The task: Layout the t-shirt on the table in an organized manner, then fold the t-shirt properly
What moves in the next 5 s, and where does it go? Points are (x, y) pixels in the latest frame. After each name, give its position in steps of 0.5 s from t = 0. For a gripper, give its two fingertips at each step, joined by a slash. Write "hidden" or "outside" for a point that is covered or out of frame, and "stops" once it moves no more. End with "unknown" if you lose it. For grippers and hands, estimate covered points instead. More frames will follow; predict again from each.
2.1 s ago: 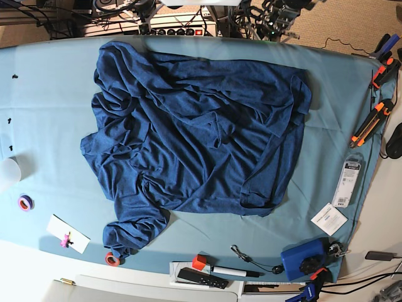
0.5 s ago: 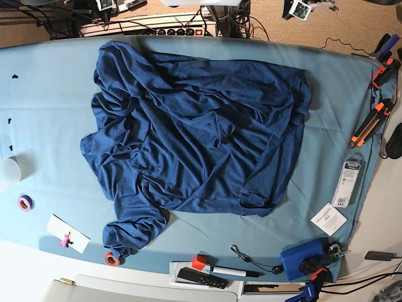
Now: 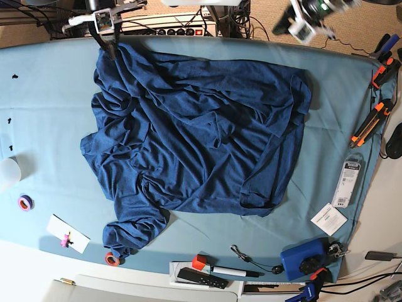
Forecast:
blue t-shirt: (192, 137) (192, 137) (192, 137) (192, 137) (192, 137) (192, 137) (166, 130) (158, 128) stops
robot's left gripper: (274, 35)/(273, 34) (294, 74)/(293, 73) (284, 82)/(283, 82) (294, 108)/(276, 93) (297, 100)/(279, 86) (302, 106)/(285, 95) (293, 95)/(293, 94) (289, 90)/(278, 80) (266, 76)/(250, 61) (260, 86)/(249, 77) (260, 79)/(259, 78)
robot's right gripper: (112, 53)/(112, 53) (111, 66)/(110, 66) (83, 87)/(81, 87) (72, 88)/(60, 84) (80, 82)/(67, 78) (115, 80)/(108, 77) (78, 72)/(77, 71) (64, 73)/(63, 72) (65, 72)/(64, 72) (65, 72)/(64, 72) (69, 75)/(68, 75)

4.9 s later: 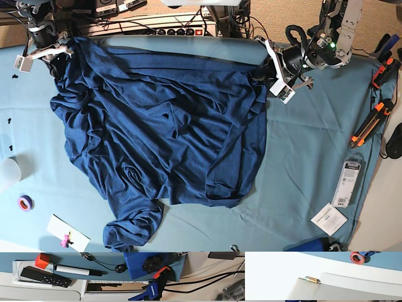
blue t-shirt: (158, 129) (162, 129) (166, 130) (166, 130) (164, 129) (162, 128) (161, 127) stops
robot's left gripper: (258, 79)/(257, 79) (288, 87)/(287, 86) (296, 88)/(296, 87) (296, 88)/(296, 87) (296, 88)/(296, 87) (297, 87)/(296, 86) (301, 82)/(301, 81) (308, 85)/(299, 79) (325, 96)/(309, 86) (325, 97)/(309, 87) (319, 99)/(303, 89)
robot's right gripper: (68, 75)/(67, 75) (96, 73)/(95, 72) (102, 76)/(93, 73) (88, 93)/(80, 89) (87, 85)/(86, 85) (72, 78)/(71, 77) (62, 71)/(61, 71) (61, 70)/(52, 67) (48, 77)/(39, 75) (50, 98)/(41, 96) (76, 112)/(69, 111)

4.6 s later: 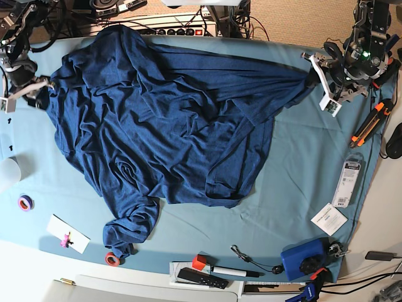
robot's left gripper: (323, 96)/(307, 86) (319, 100)/(303, 90) (310, 124)/(293, 112) (270, 136)/(253, 122) (220, 126)/(207, 110) (190, 124)/(179, 110) (181, 150)/(181, 150) (197, 164)/(196, 164) (230, 155)/(216, 137) (201, 149)/(185, 130) (205, 143)/(193, 129)
robot's right gripper: (51, 104)/(43, 102) (86, 107)/(79, 106) (113, 94)/(106, 92) stops

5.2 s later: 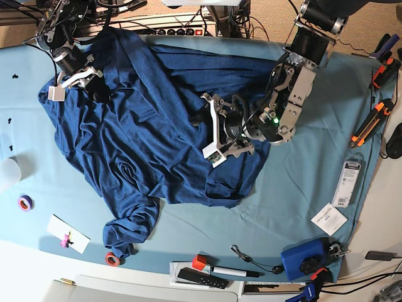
robot's left gripper: (208, 142)/(192, 124) (203, 131)/(202, 130) (224, 160)/(223, 159) (257, 145)/(257, 144) (266, 108)/(266, 107) (279, 89)/(278, 88) (286, 102)/(273, 88) (284, 107)/(271, 93) stops
robot's right gripper: (114, 94)/(108, 93) (114, 94)/(108, 93) (114, 94)/(108, 93) (114, 94)/(108, 93) (114, 94)/(108, 93) (114, 94)/(108, 93) (115, 95)/(107, 93) (70, 95)/(62, 92) (69, 62)/(64, 57) (81, 59)/(76, 53) (82, 65)/(80, 63)

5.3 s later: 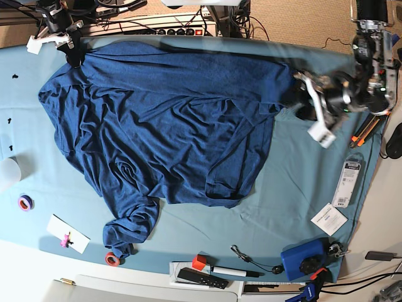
blue t-shirt: (161, 126) (161, 126) (161, 126) (163, 126) (163, 122) (159, 118) (159, 120) (161, 123) (163, 127) stops
robot's left gripper: (296, 118)/(281, 106) (310, 92)/(296, 82) (302, 86)/(286, 76) (285, 77)/(278, 72) (282, 59)/(281, 58) (277, 56)/(276, 55) (275, 74)/(274, 73) (269, 110)/(268, 109) (281, 109)/(280, 108) (288, 83)/(287, 82) (309, 83)/(294, 72)
robot's right gripper: (83, 63)/(82, 62) (83, 62)/(83, 62) (84, 62)/(84, 62) (85, 62)/(85, 61) (80, 52)/(79, 52) (61, 49)/(60, 48) (70, 57)/(70, 56) (70, 88)/(69, 88) (74, 97)/(73, 97) stops

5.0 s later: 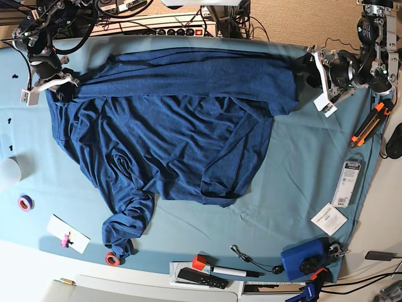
blue t-shirt: (163, 127) (162, 127) (161, 127) (160, 127) (159, 133) (158, 139) (157, 144) stops
robot's left gripper: (309, 83)/(294, 72) (295, 70)/(282, 59) (283, 76)/(282, 75) (270, 79)/(269, 78) (267, 92)/(266, 91) (263, 132)/(262, 130) (283, 146)/(282, 145) (288, 128)/(287, 127) (298, 136)/(282, 128) (291, 137)/(276, 130) (290, 137)/(275, 130)
robot's right gripper: (74, 96)/(73, 95) (74, 96)/(73, 95) (76, 93)/(75, 93) (83, 77)/(82, 77) (84, 82)/(83, 82) (73, 107)/(72, 107) (54, 108)/(53, 107) (53, 103)/(53, 102) (44, 102)/(33, 94) (28, 94)/(21, 84) (47, 91)/(43, 80)

